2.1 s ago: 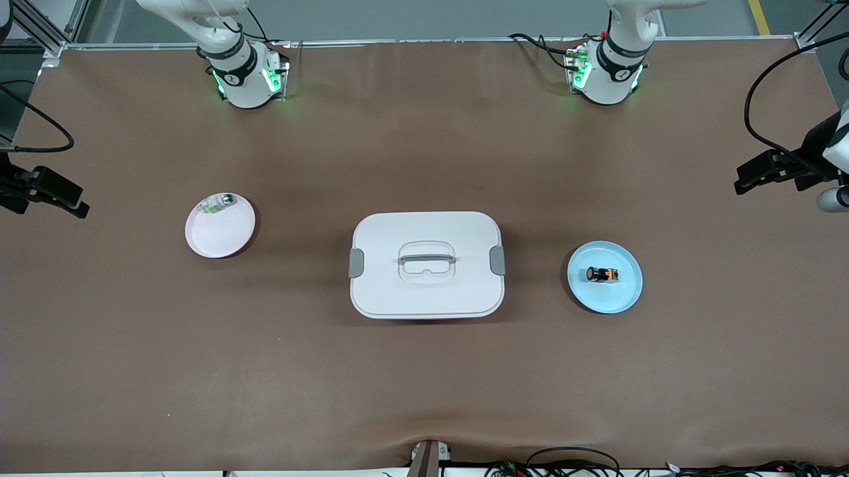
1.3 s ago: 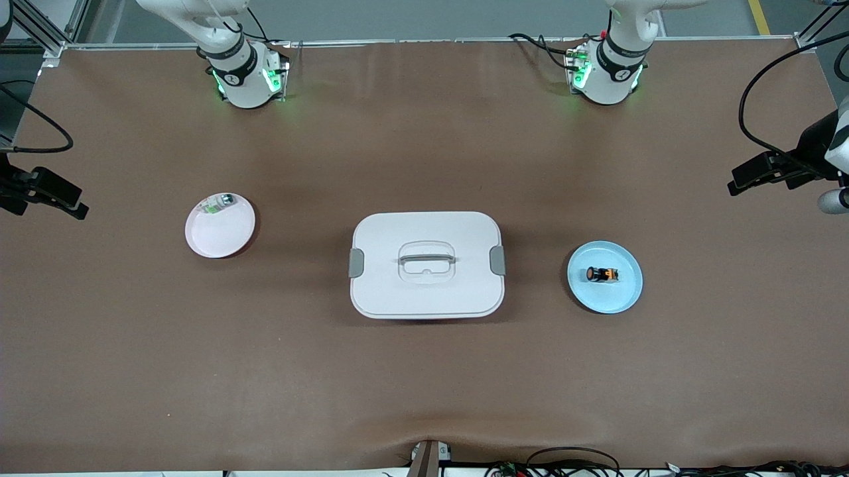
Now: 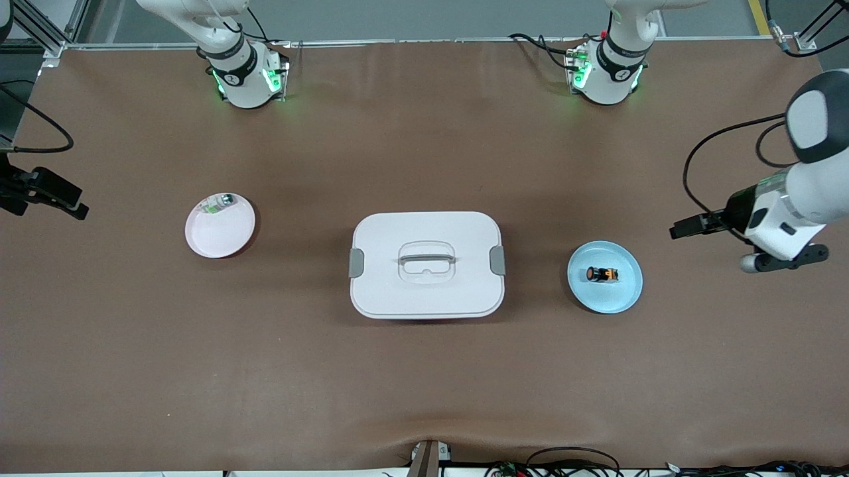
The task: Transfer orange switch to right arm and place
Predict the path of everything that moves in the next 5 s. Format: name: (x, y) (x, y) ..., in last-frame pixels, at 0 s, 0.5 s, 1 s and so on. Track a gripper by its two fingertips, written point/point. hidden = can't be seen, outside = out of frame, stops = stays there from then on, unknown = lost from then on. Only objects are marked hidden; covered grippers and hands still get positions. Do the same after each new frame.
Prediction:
orange and black switch: (602, 274) (602, 274) (602, 274) (602, 274) (602, 274) (602, 274) (602, 274) (604, 274) (607, 272) (622, 254) (619, 238)
robot's left gripper: (673, 235)/(713, 228) (636, 243)/(674, 245) (611, 260)/(647, 263) (598, 269)/(632, 274) (592, 274)/(625, 278) (588, 274)/(620, 277) (585, 274)/(617, 277) (588, 275)/(612, 278) (592, 275)/(616, 277) (614, 254)/(639, 250) (612, 246)/(627, 226)

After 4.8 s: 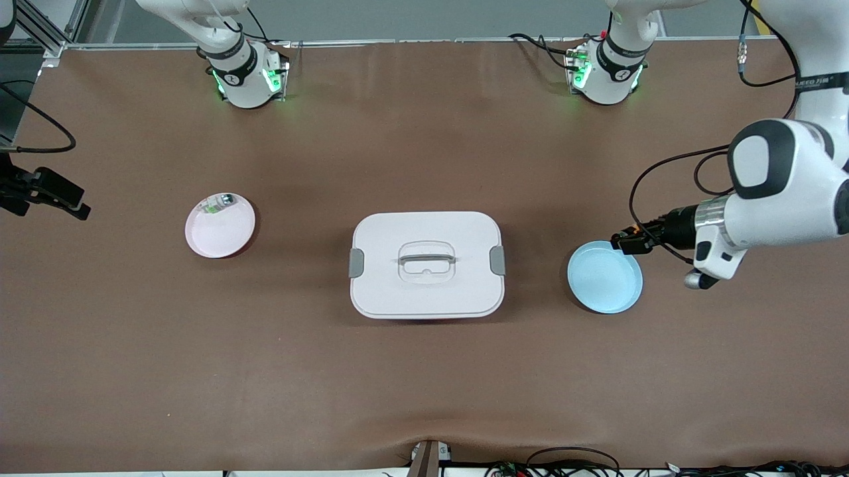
orange and black switch: (624, 240) (610, 235) (560, 225) (507, 214) (456, 208) (422, 201) (408, 195) (404, 193) stops
robot's left gripper: (614, 244)/(634, 230) (602, 252)/(607, 223) (565, 245)/(564, 208) (498, 231)/(500, 195) (450, 229)/(451, 194) (415, 224)/(416, 190) (402, 214)/(404, 181) stops
robot's right gripper: (28, 211)/(85, 215) (28, 214)/(85, 218) (52, 218)/(107, 221) (101, 211)/(156, 208) (197, 194)/(237, 184) (281, 208)/(312, 199) (356, 198)/(387, 185) (366, 197)/(398, 183) (388, 198)/(420, 184) (410, 200)/(429, 192) (413, 200)/(427, 195)

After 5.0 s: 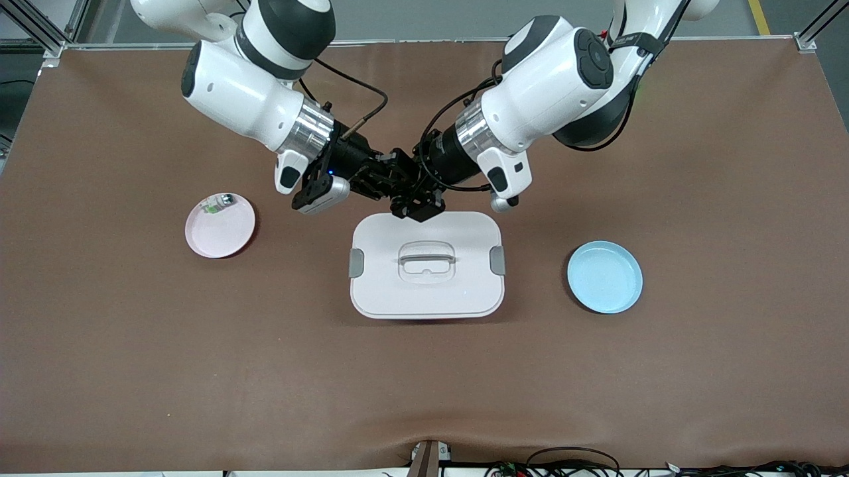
orange and black switch: (401, 193) (398, 198) (390, 211) (348, 223) (265, 223) (207, 222) (184, 226) (197, 224) (204, 228) (207, 229) (210, 230)
robot's left gripper: (397, 213)/(400, 180) (399, 217)/(403, 178) (406, 224)/(410, 181) (439, 249)/(440, 207) (491, 260)/(496, 221) (558, 243)/(573, 214) (597, 224)/(622, 207) (635, 209)/(671, 202) (674, 200)/(716, 197) (722, 198)/(772, 195) (740, 207)/(791, 204)
robot's right gripper: (413, 200)/(427, 195) (413, 201)/(426, 196) (404, 214)/(417, 209) (351, 228)/(366, 220) (264, 230)/(278, 216) (195, 236)/(206, 220) (177, 242)/(185, 227) (194, 238)/(199, 224) (202, 242)/(206, 229) stops

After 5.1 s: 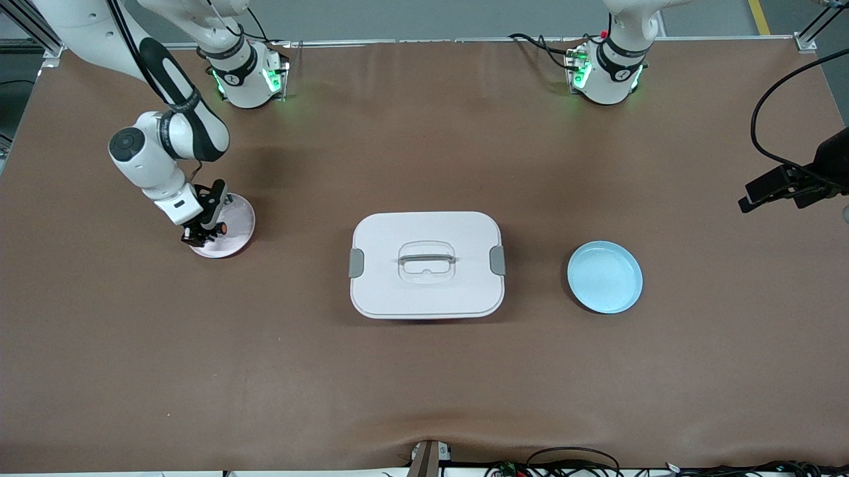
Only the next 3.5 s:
robot's left gripper: (743, 208)/(794, 204) (746, 208)/(797, 204) (743, 211)/(794, 207) (734, 214)/(786, 210) (731, 215)/(783, 210) (743, 205)/(798, 201) (741, 182)/(795, 178) (727, 170)/(780, 166)
robot's right gripper: (209, 241)/(213, 230) (211, 245)/(218, 230) (199, 249)/(210, 218) (177, 248)/(194, 211) (113, 248)/(149, 214) (86, 237)/(133, 212) stops

